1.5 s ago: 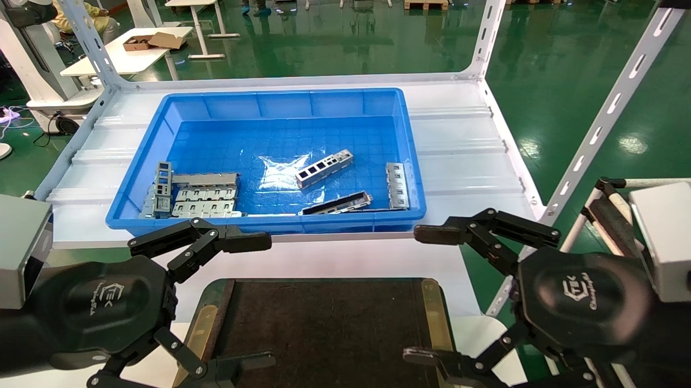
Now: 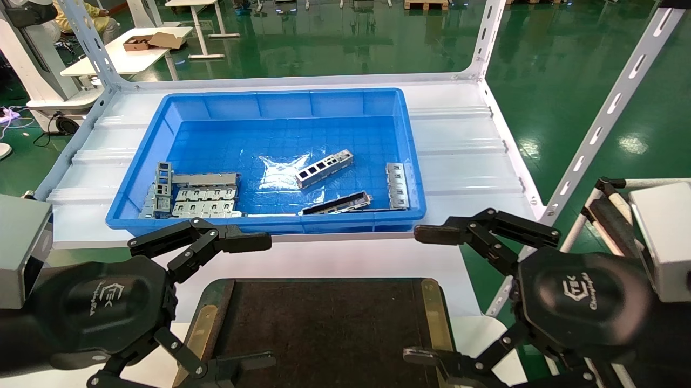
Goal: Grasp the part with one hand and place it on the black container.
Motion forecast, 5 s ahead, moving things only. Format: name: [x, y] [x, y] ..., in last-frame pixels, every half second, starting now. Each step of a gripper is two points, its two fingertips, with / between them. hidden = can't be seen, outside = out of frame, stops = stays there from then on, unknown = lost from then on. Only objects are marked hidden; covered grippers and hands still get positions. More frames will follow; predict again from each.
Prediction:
silver perforated metal bracket: [325, 169] [325, 169] [325, 169] [325, 169] [325, 169] [325, 169] [325, 169] [324, 167] [336, 129] [357, 112] [358, 197]
robot's left gripper: [232, 343]/[237, 244] [263, 287]/[256, 209] [299, 197]/[279, 151] [321, 165]/[296, 133] [329, 162]/[302, 137] [319, 168]/[292, 147] [316, 176]/[295, 160] [312, 173]/[302, 166] [319, 142]/[313, 138] [332, 134]/[327, 129] [343, 213]/[339, 206]
robot's right gripper: [420, 339]/[424, 245] [420, 339]/[425, 245] [420, 339]/[425, 245] [420, 339]/[425, 245] [420, 339]/[425, 245] [419, 337]/[424, 246] [412, 325]/[417, 253] [404, 303]/[407, 270] [403, 290]/[404, 282] stops

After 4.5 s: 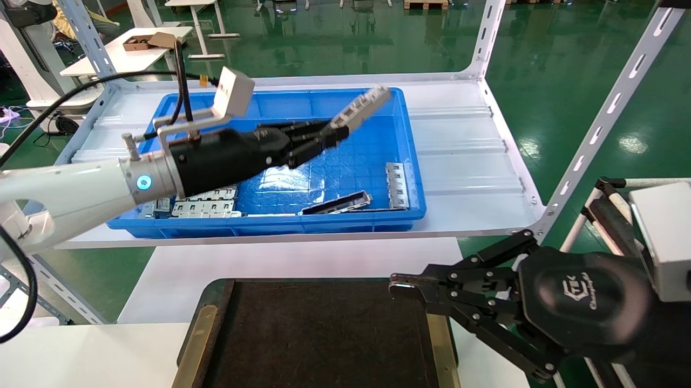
silver perforated metal bracket: [357, 112] [358, 197] [359, 281] [351, 328] [324, 318] [323, 318] [326, 323] [329, 329] stops
robot's left gripper: [332, 134]/[327, 129] [343, 213]/[339, 206] [338, 325]/[335, 316] [329, 346]/[324, 340] [315, 337]/[309, 336] [318, 338]/[312, 338] [321, 344]/[314, 346] [320, 347]/[314, 349] [324, 340]/[313, 343] [330, 340]/[307, 338] [311, 361]/[283, 347]
robot's right gripper: [403, 288]/[404, 283] [403, 288]/[404, 283] [403, 288]/[404, 283] [403, 288]/[404, 283] [403, 288]/[404, 283] [403, 288]/[404, 283] [403, 288]/[404, 283] [403, 288]/[404, 283] [404, 299]/[406, 273] [409, 320]/[414, 257] [418, 335]/[422, 247]

